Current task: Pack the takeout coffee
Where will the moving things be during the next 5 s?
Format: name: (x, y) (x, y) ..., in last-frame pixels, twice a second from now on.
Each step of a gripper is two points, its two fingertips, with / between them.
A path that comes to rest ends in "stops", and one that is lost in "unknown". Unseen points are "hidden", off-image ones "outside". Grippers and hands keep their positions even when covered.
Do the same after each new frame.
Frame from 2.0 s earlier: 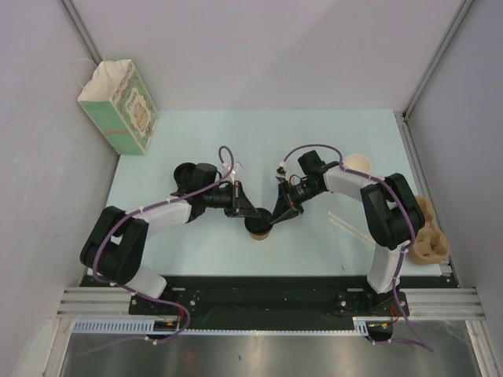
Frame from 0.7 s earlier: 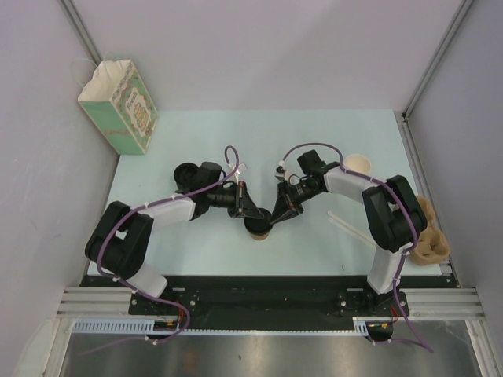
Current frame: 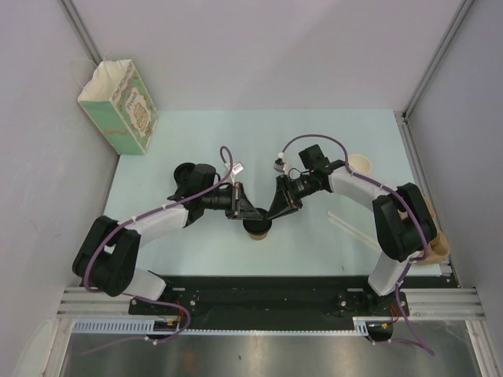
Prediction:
robot's left gripper: (262, 218)/(262, 218) (258, 226)/(258, 226) (258, 229)/(258, 229) (259, 233)/(259, 233) (260, 233)/(260, 233) (258, 223)/(258, 223) (241, 224)/(247, 222) (243, 224)/(251, 221) (248, 213)/(256, 210) (244, 201)/(253, 198) (249, 203)/(255, 202)
robot's right gripper: (268, 216)/(269, 217) (261, 208)/(263, 209) (257, 212)/(259, 212) (258, 213)/(258, 213) (256, 216)/(257, 216) (253, 214)/(254, 214) (262, 203)/(266, 203) (271, 202)/(276, 203) (273, 203)/(279, 204) (273, 205)/(278, 206) (269, 217)/(272, 218)

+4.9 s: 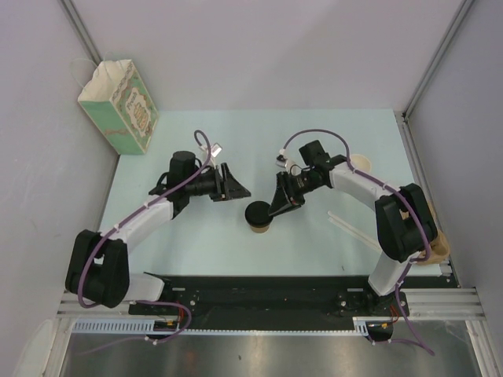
robot's left gripper: (244, 196)/(250, 194) (255, 212)/(261, 211) stops

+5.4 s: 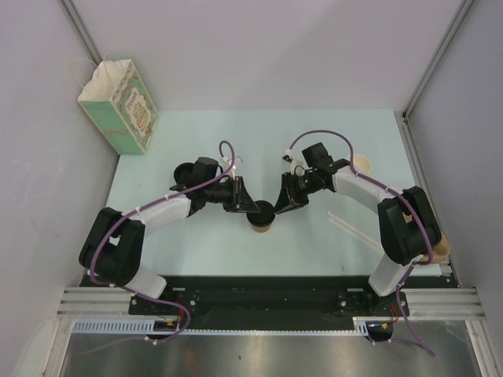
brown coffee cup with black lid: (261, 216) (261, 216) (261, 216) (261, 216) (261, 216) (258, 212) (240, 185) (223, 158) (218, 151) stops
robot's left gripper: (257, 211)/(260, 210) (251, 182)/(266, 187) (244, 186)/(257, 205) (255, 199)/(265, 220) (259, 198)/(268, 221) (260, 202)/(267, 220) (240, 163)/(253, 179) (210, 138)/(227, 146) (208, 142)/(225, 149) (207, 123)/(228, 132) (192, 132)/(216, 147)
robot's right gripper: (274, 212)/(276, 212) (279, 196)/(290, 198) (293, 198)/(308, 198) (295, 200)/(310, 200) (296, 198)/(310, 199) (298, 197)/(311, 198) (299, 195)/(313, 197) (299, 194)/(313, 197) (299, 194)/(313, 197) (304, 190)/(318, 192) (367, 176)/(391, 170)

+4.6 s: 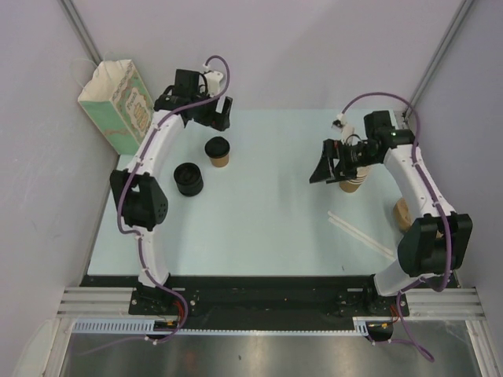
brown pulp two-cup carrier: (418, 229) (418, 229) (418, 229) (418, 229) (418, 229) (418, 229) (419, 227) (423, 218) (427, 210) (405, 196) (337, 172)
robot's left gripper: (206, 116)/(228, 125) (194, 147)/(216, 163) (202, 172)/(221, 187) (202, 172)/(221, 187) (202, 172)/(222, 187) (202, 172)/(222, 187) (203, 172)/(222, 187) (203, 172)/(222, 187) (203, 173)/(222, 187) (204, 173)/(223, 186) (187, 162)/(207, 170)
robot's right gripper: (311, 181)/(326, 181) (388, 186)/(413, 182) (409, 237)/(429, 236) (412, 244)/(426, 244) (411, 242)/(423, 243) (412, 241)/(420, 242) (413, 241)/(416, 241) (418, 238)/(418, 238) (420, 235)/(420, 235) (410, 206)/(410, 206) (338, 182)/(338, 182)

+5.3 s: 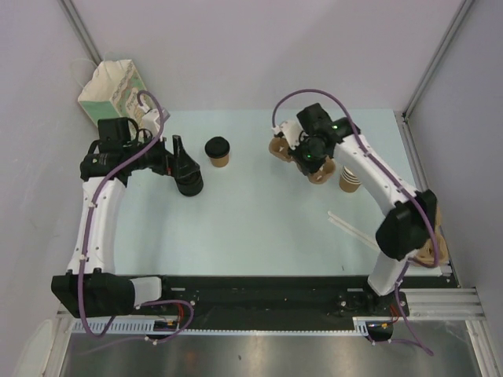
brown pulp two-cup carrier: (303, 160) (254, 187) (218, 225) (213, 225) (208, 224) stops
green printed paper bag: (119, 107) (119, 107) (119, 107) (119, 107) (119, 107) (119, 107) (119, 107) (121, 107) (128, 106) (158, 70) (237, 139)
robot's left gripper: (179, 161)/(198, 166) (170, 164)/(189, 167) (154, 154)/(173, 155) (141, 150)/(162, 150) (132, 139)/(154, 140) (98, 90)/(127, 96) (98, 82)/(121, 83) (106, 84)/(123, 85) (125, 87)/(125, 87) (137, 46)/(137, 46) (220, 81)/(220, 81)
robot's right gripper: (305, 173)/(305, 173) (265, 196)/(265, 196) (237, 229)/(237, 229) (225, 226)/(224, 225) (223, 225)/(214, 207) (255, 180)/(261, 155) (275, 193)/(286, 173) (285, 185)/(298, 169) (300, 173)/(315, 160) (332, 161)/(349, 151) (370, 149)/(392, 139)

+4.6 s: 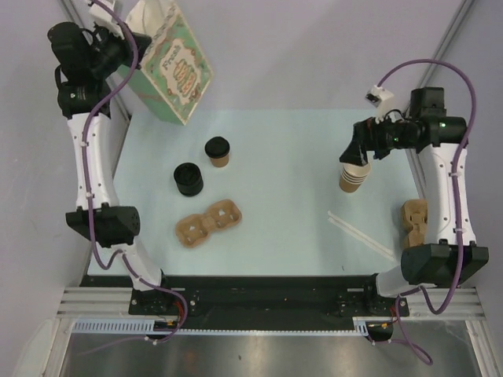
green printed paper bag: (165, 61) (251, 154) (274, 203) (280, 221) (283, 237) (277, 241) (276, 245) (275, 245) (275, 239) (281, 231) (288, 224)
robot's left gripper: (150, 37)/(150, 37) (236, 105)/(236, 105) (263, 203)/(263, 203) (267, 226)/(267, 226) (269, 236)/(269, 236) (266, 244)/(266, 244) (261, 246)/(261, 246) (254, 250)/(254, 251) (249, 198)/(242, 233) (212, 149)/(227, 185) (217, 162)/(222, 189)
robot's right gripper: (341, 159)/(359, 148) (375, 146)/(398, 136) (363, 143)/(383, 127) (322, 177)/(333, 148) (280, 200)/(283, 168) (264, 207)/(260, 182) (256, 209)/(249, 187) (252, 203)/(249, 195) (263, 190)/(263, 190) (290, 183)/(290, 183) (304, 177)/(304, 177)

